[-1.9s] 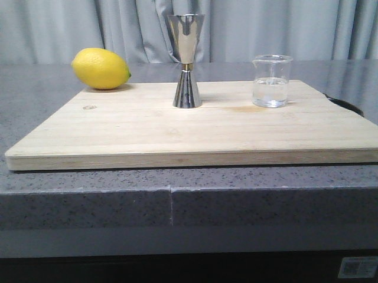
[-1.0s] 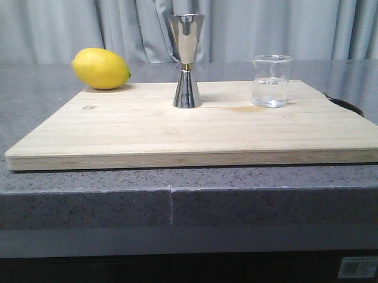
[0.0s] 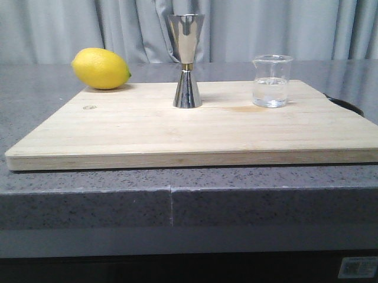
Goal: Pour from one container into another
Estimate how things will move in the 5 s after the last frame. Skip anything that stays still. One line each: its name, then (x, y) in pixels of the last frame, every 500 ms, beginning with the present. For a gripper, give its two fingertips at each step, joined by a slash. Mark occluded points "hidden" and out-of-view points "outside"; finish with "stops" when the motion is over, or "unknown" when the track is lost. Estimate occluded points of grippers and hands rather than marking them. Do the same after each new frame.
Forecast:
robot's left gripper: outside outside outside outside outside outside outside outside (147, 44)/(151, 44) (167, 71)/(173, 76) (186, 60)/(194, 65)

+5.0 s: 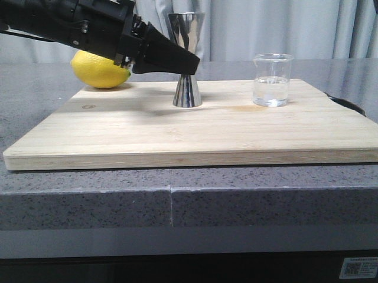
steel double-cone jigger: (187, 61) (187, 61) (187, 61) (190, 56) (193, 41) (193, 32) (186, 29) stops
robot's left gripper: (186, 60)/(194, 65) (197, 77)/(204, 82) (198, 74)/(204, 76) (201, 73)/(204, 74) (206, 50)/(208, 50) (206, 45)/(208, 46) (198, 42)/(199, 42) stops
robot's right gripper: outside outside outside outside outside (325, 61)/(373, 51) (299, 79)/(343, 70) (278, 94)/(318, 86) (259, 85)/(297, 78) (251, 86)/(287, 80) (253, 89)/(285, 83)

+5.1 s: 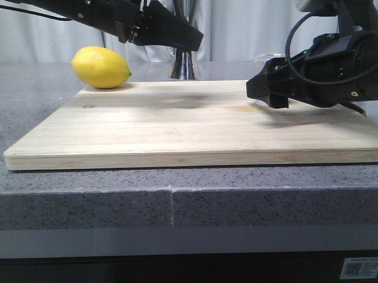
small clear glass beaker: (272, 81) (274, 80) (275, 80) (276, 80) (275, 72) (274, 59) (273, 46) (270, 11) hidden hidden hidden
robot's right gripper: (253, 89)/(285, 83) (256, 88)/(282, 83) (257, 87)/(280, 83) (256, 87)/(279, 83) (256, 87)/(279, 83) (256, 87)/(279, 83) (259, 72)/(282, 67) (254, 11)/(278, 4) outside outside outside

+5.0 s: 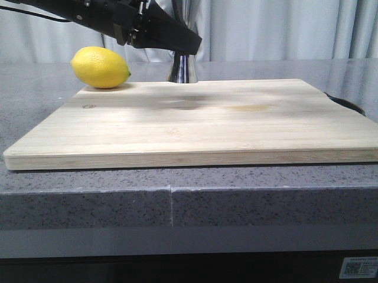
steel double-cone jigger: (185, 34) (185, 34) (185, 34) (191, 35) (193, 35) (197, 37) stops
robot's left gripper: (197, 45)/(198, 46) (197, 46)/(198, 46) (197, 46)/(198, 46) (202, 47)/(203, 47) (204, 47)/(205, 47) (209, 48)/(210, 48) stops

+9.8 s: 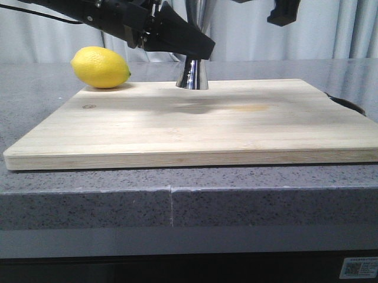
steel double-cone jigger: (197, 40) (200, 41) (203, 42) (204, 43) stops

